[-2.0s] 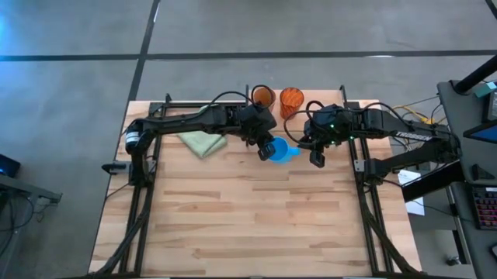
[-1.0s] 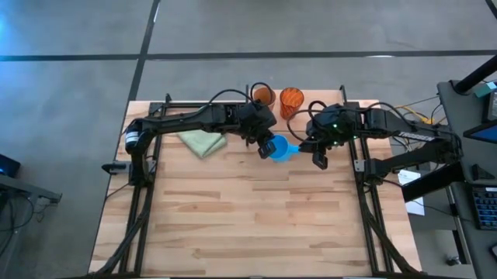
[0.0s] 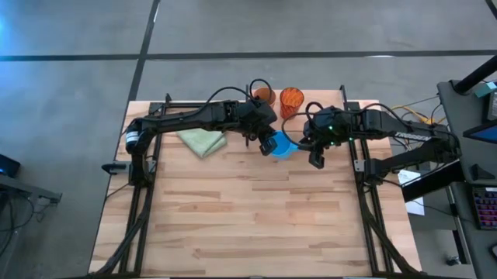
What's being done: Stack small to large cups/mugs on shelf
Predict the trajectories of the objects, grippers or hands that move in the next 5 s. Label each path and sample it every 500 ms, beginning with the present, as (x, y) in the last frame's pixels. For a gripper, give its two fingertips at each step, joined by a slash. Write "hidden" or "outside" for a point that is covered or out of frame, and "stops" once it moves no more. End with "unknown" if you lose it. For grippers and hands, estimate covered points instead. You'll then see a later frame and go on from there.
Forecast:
blue mug: (283, 145) (283, 146) (288, 142) (307, 124) (324, 106) (323, 109) stops
robot's left gripper: (276, 132)/(276, 132) (277, 132)/(277, 132) (278, 126)/(281, 130) (277, 112)/(279, 117) (274, 107)/(276, 113) (273, 105)/(275, 110) (272, 104)/(275, 109) (269, 103)/(271, 108) (227, 103)/(229, 109) (192, 105)/(193, 111) (195, 126)/(195, 132)
robot's right gripper: (298, 147)/(299, 143) (298, 145)/(299, 142) (302, 145)/(303, 143) (321, 128)/(323, 127) (335, 117)/(337, 116) (330, 120)/(332, 119) (327, 123)/(331, 121) (326, 111)/(330, 109) (327, 119)/(329, 117) (325, 126)/(325, 123) (313, 131)/(313, 128)

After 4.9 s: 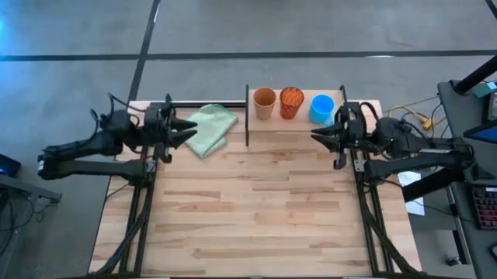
robot's left gripper: (197, 123)/(196, 129) (181, 133)/(180, 139) (179, 139)/(178, 144) (182, 140)/(181, 145) (189, 142)/(189, 146) (195, 147)/(195, 151) stops
robot's right gripper: (312, 134)/(312, 131) (322, 140)/(322, 138) (328, 145)/(327, 143) (322, 148)/(322, 146) (320, 147)/(320, 145) (317, 150)/(317, 148) (315, 153)/(315, 151) stops

